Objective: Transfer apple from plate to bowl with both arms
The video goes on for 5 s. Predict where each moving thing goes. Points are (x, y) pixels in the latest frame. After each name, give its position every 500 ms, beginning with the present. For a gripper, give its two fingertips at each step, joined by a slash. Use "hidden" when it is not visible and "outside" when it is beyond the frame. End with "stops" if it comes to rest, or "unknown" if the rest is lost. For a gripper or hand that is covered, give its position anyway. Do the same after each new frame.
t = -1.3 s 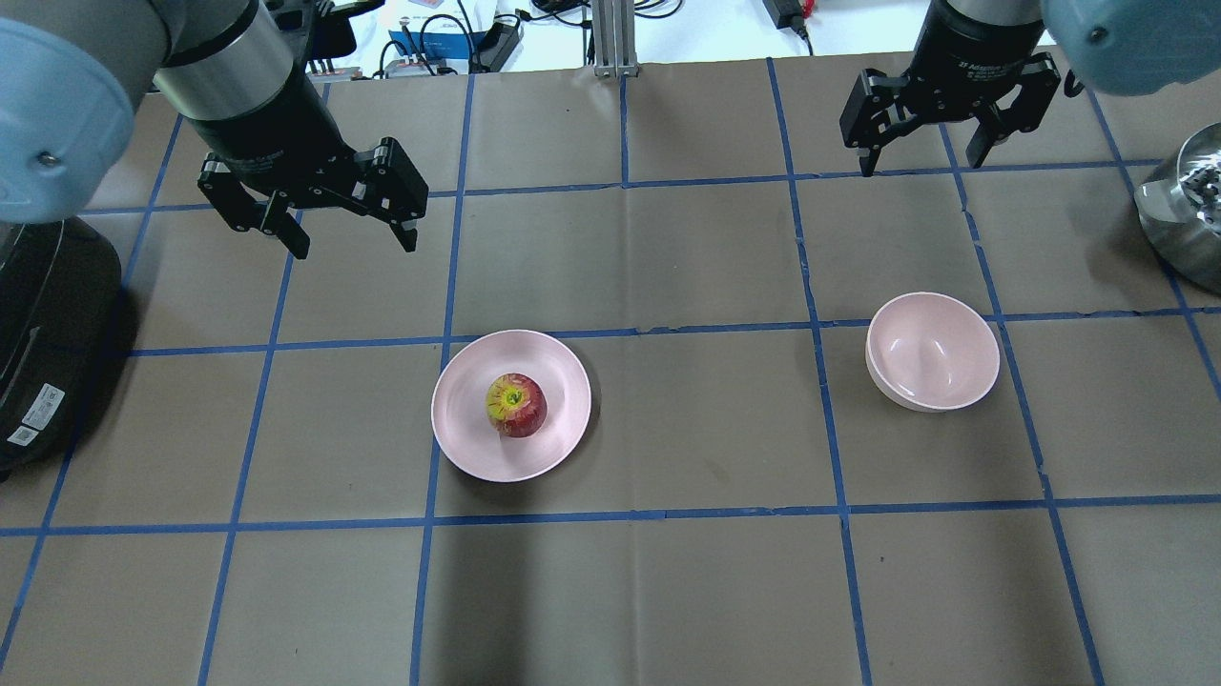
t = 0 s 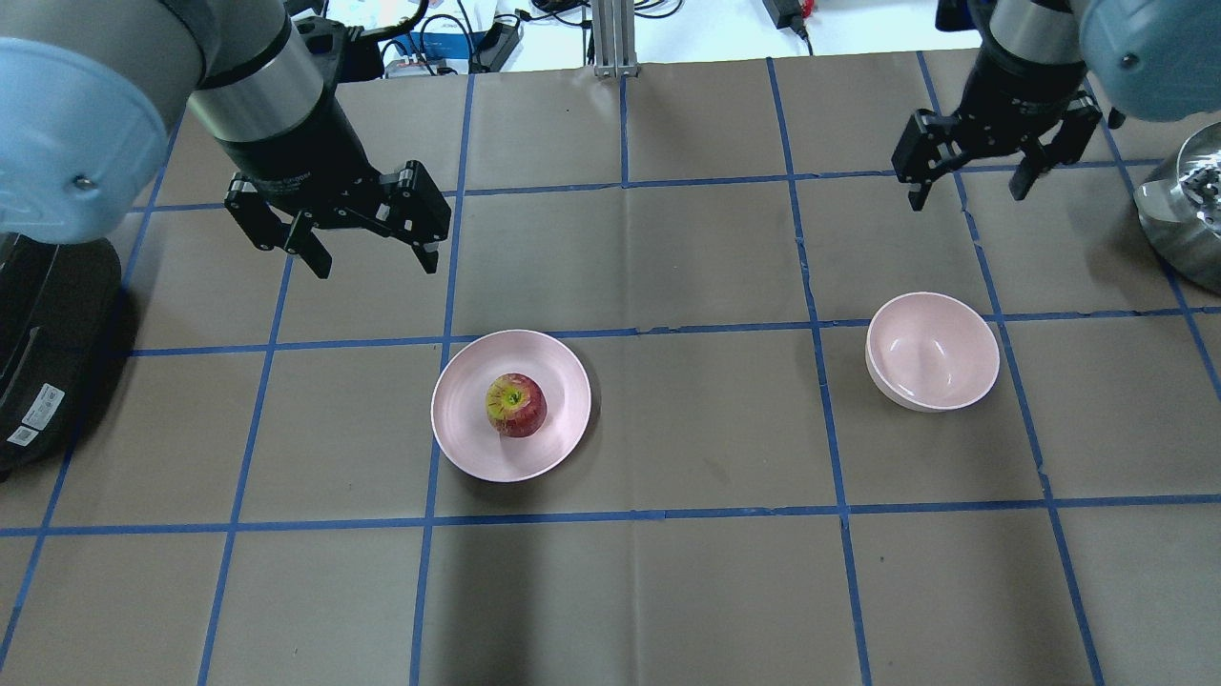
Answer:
red-yellow apple: (515, 404) (515, 404) (515, 404) (515, 404) (511, 398) (508, 381) (515, 337) (550, 356) (618, 350) (698, 348) (747, 362)
pink bowl: (931, 351) (931, 351) (931, 351) (931, 351) (872, 332) (806, 322) (748, 348) (746, 362) stops
robot's left gripper: (334, 273)/(431, 268) (399, 360)/(485, 352) (456, 399)/(530, 388) (486, 405)/(556, 397) (489, 403)/(556, 396) (479, 376)/(532, 375) (485, 330)/(544, 330) (518, 348)/(578, 348) (576, 362)/(633, 341) (684, 350)/(729, 317) (724, 368)/(766, 337)
robot's right gripper: (917, 203)/(1011, 195) (973, 280)/(1055, 277) (963, 335)/(1033, 334) (975, 349)/(1012, 351) (969, 332)/(972, 332) (853, 332)/(856, 333) (804, 361)/(807, 361) (796, 369)/(817, 373) (821, 272)/(897, 282) (966, 198)/(1072, 199) (997, 187)/(1110, 186)

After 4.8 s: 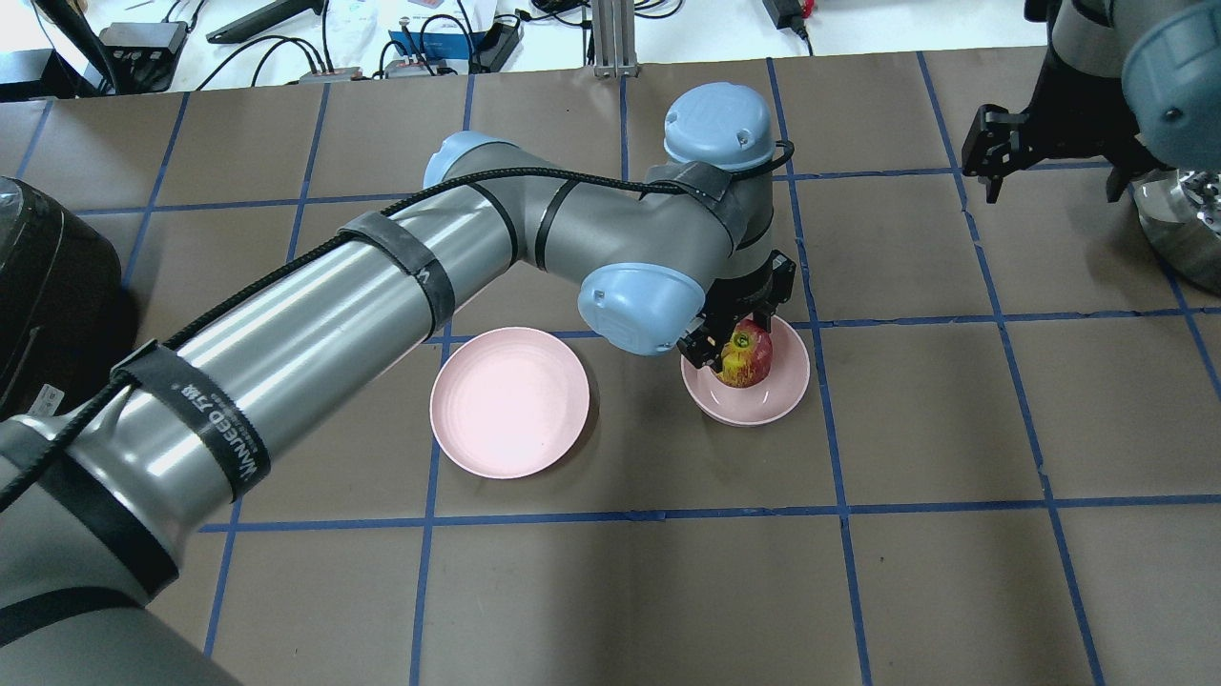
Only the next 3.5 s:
red-yellow apple: (742, 353) (754, 375) stops
robot's left gripper: (715, 363)/(757, 331) (729, 381)/(773, 354) (718, 380)/(786, 350) (629, 316)/(709, 288) (434, 265)/(528, 240) (320, 234)/(418, 234) stops
robot's right gripper: (995, 193)/(1106, 192) (998, 185)/(1111, 184) (994, 185)/(1106, 183) (936, 182)/(1042, 183) (862, 184)/(964, 185) stops

